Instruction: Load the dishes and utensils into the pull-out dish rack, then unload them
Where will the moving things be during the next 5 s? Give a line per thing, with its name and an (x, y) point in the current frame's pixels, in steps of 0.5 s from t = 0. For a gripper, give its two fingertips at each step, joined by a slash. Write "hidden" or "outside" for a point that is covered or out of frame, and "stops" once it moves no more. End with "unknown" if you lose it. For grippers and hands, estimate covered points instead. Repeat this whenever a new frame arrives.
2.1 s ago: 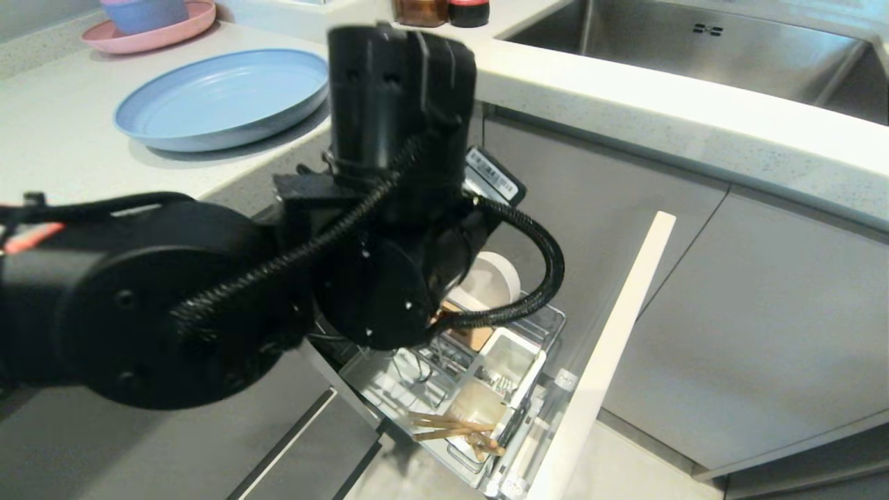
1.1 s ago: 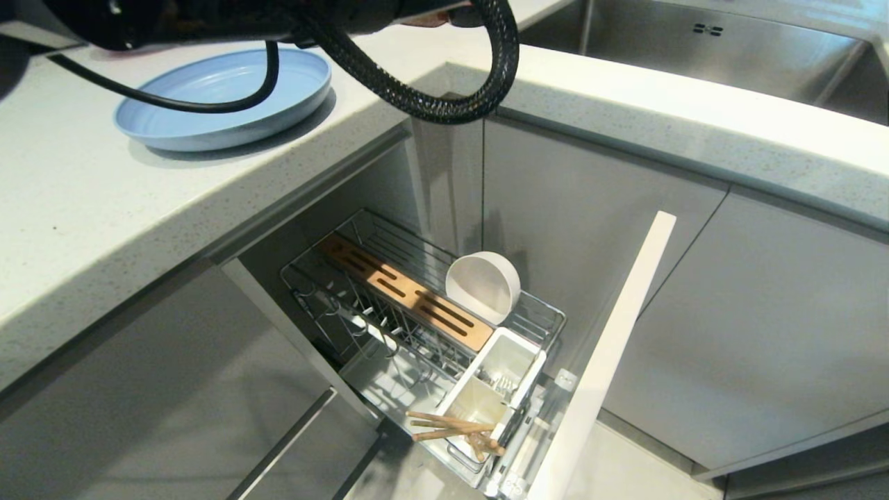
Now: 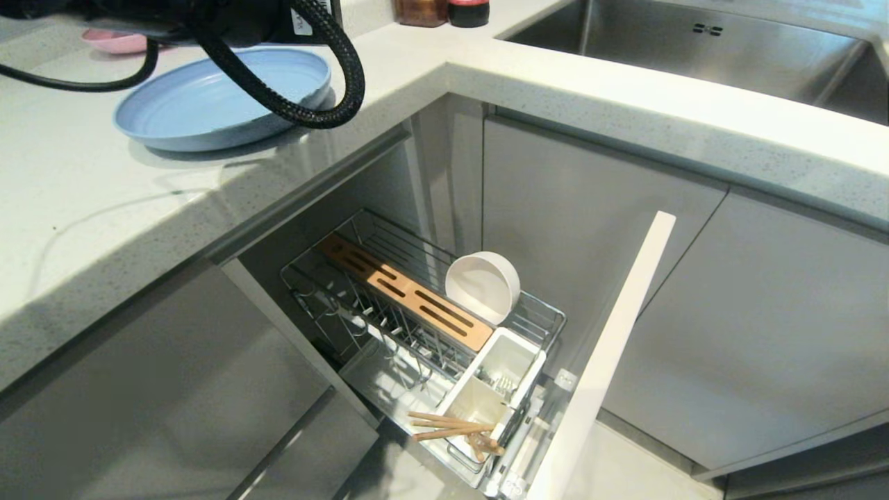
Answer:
blue plate: (225, 100) (225, 100) (225, 100) (225, 100) (225, 100) (225, 100) (223, 100) (221, 100) (216, 97) (210, 93) (207, 73)
robot's left gripper: (299, 12)/(301, 12) outside outside (259, 27)/(336, 19) (245, 30)/(342, 19) (245, 56)/(344, 51) (270, 80)/(364, 83) (275, 82)/(369, 86) (273, 82)/(366, 86) (302, 77)/(326, 78) (306, 69)/(309, 69)

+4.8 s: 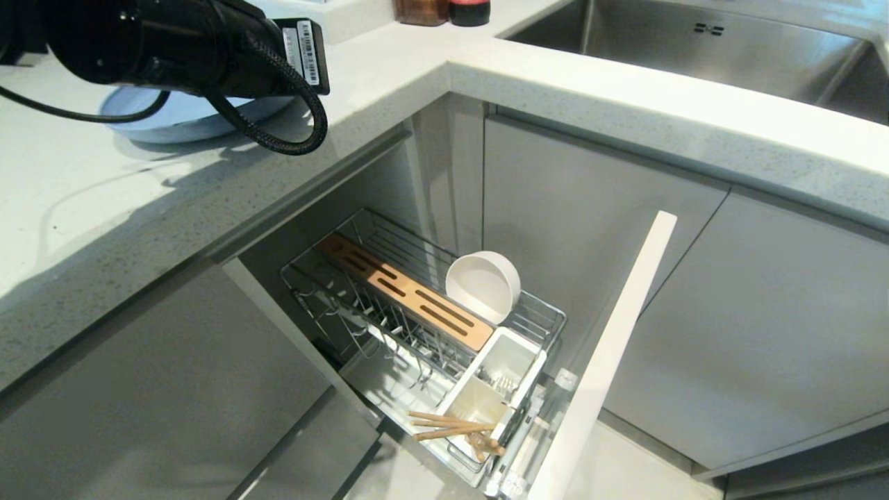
blue plate: (206, 90) (208, 48) (211, 6) (335, 32) (447, 92) (463, 208) (453, 267) (437, 281) (425, 286) (413, 289) (408, 288)
robot's left gripper: (310, 73)/(312, 73) (289, 31)/(292, 31) outside outside outside (476, 86)/(478, 83) (453, 154)/(454, 152) (437, 199)/(438, 197) (430, 212)/(430, 210) (406, 216)/(406, 214) (399, 217)/(400, 215)

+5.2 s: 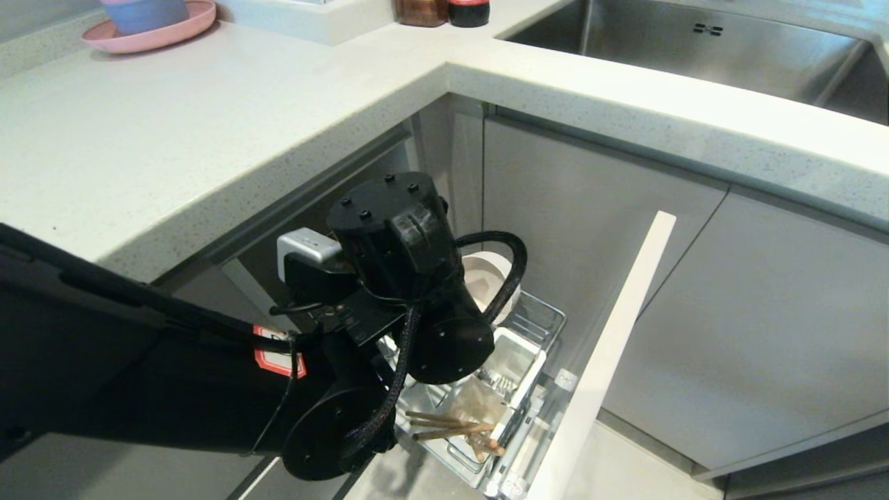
blue plate: (406, 287) (406, 291) (409, 299) (409, 308) (410, 315) stops
robot's left gripper: (396, 217)/(396, 215) (391, 225)/(391, 223) (395, 237)/(395, 235) (393, 252)/(399, 227) (391, 275)/(409, 218) (384, 276)/(411, 205) (383, 229)/(397, 197) (404, 111)/(405, 109) outside outside outside

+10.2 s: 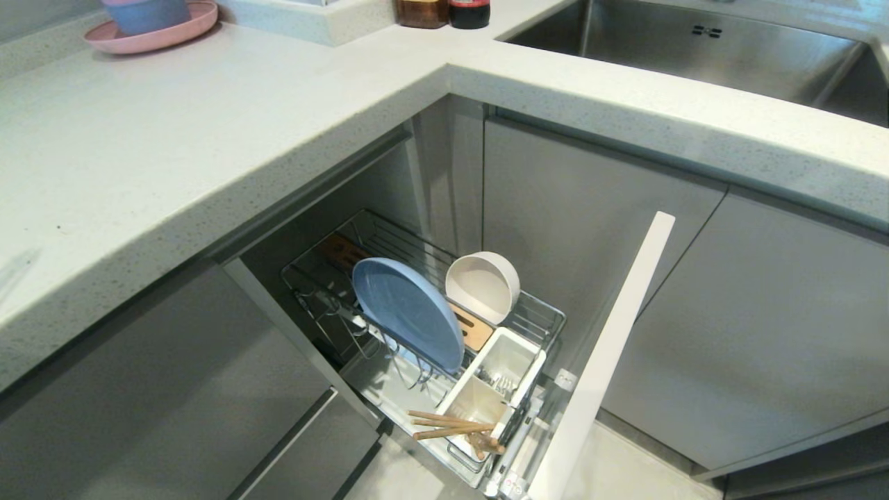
blue plate: (407, 315) (407, 315) (407, 315) (407, 315) (407, 315) (407, 315) (407, 315) (407, 315) (407, 315) (404, 306) (401, 251)
robot's left gripper: outside outside (293, 149)/(294, 147) (401, 275)/(403, 274) (418, 308)/(449, 292) (393, 317)/(455, 282) (388, 315)/(453, 276) (399, 319)/(464, 281) (419, 308)/(445, 293) (427, 299)/(438, 293) (440, 265)/(451, 258)

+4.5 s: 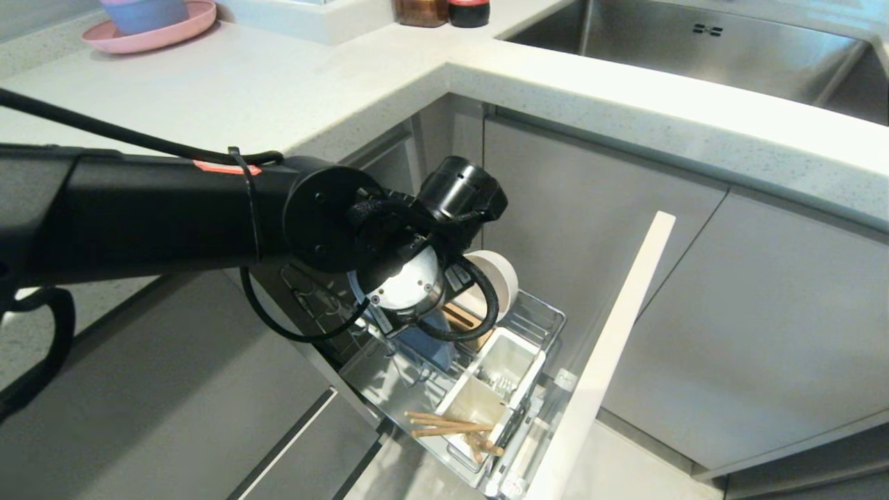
blue plate: (404, 310) (401, 254) (398, 199) (389, 138) (309, 21) (208, 10) (100, 12) (35, 56) (17, 87) (47, 83) (100, 73)
robot's left gripper: (427, 300)/(438, 294) (439, 266)/(451, 259) (452, 234)/(469, 227) (422, 105)/(444, 100) outside outside outside (40, 20)/(64, 22) (43, 76)/(67, 81) (79, 94)/(101, 101) (132, 114)/(151, 124)

